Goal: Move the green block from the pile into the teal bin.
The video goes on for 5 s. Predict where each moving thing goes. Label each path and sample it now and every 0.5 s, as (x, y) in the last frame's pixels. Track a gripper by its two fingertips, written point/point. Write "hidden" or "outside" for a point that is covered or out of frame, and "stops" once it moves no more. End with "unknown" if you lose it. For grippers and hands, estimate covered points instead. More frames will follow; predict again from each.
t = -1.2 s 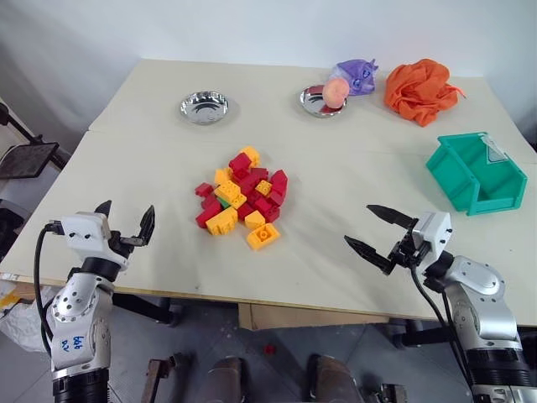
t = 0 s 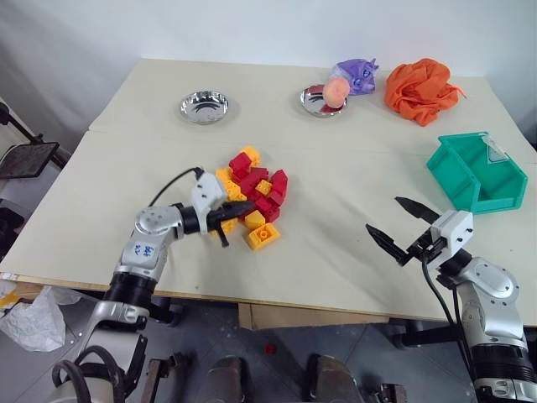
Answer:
green block: hidden (230, 200) (231, 199) (232, 199) (226, 199) (224, 198) (305, 209) (361, 215) (356, 210) (352, 209) (359, 198)
yellow studded block: (231, 194) (214, 178) (204, 177) (195, 176) (189, 177) (187, 177) (191, 176) (192, 176) (191, 177) (188, 178) (184, 178)
left gripper: (253, 202)/(254, 206) (210, 193)/(218, 200) (178, 199)/(193, 211) (146, 206)/(168, 222) (208, 186)/(223, 203) (223, 188)/(232, 202) (305, 198)/(314, 215) (344, 197)/(350, 221) (276, 188)/(285, 222) (225, 200)/(240, 240) (239, 202)/(254, 242)
right gripper: (394, 197)/(366, 223) (379, 197)/(354, 227) (361, 198)/(340, 231) (343, 198)/(327, 235) (346, 201)/(329, 237) (349, 207)/(331, 243) (405, 222)/(377, 253) (435, 229)/(403, 258) (400, 207)/(377, 238) (358, 189)/(349, 217) (360, 187)/(354, 204)

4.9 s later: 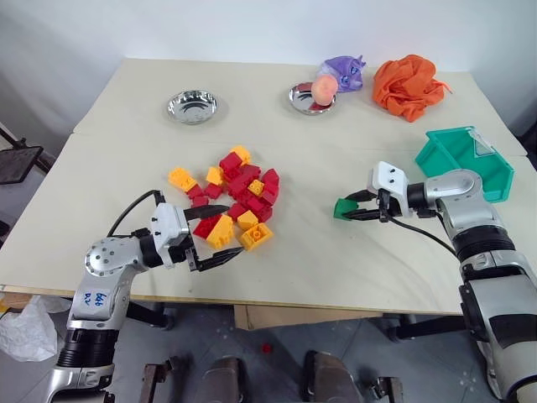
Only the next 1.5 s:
green block: (345, 209) (420, 160) (496, 152) hidden
left gripper: (230, 207)/(244, 248) (271, 184)/(288, 224) (277, 176)/(296, 214) (222, 179)/(248, 211)
right gripper: (345, 198)/(341, 215) (426, 153)/(412, 167) (500, 142)/(480, 148) (431, 142)/(399, 169)

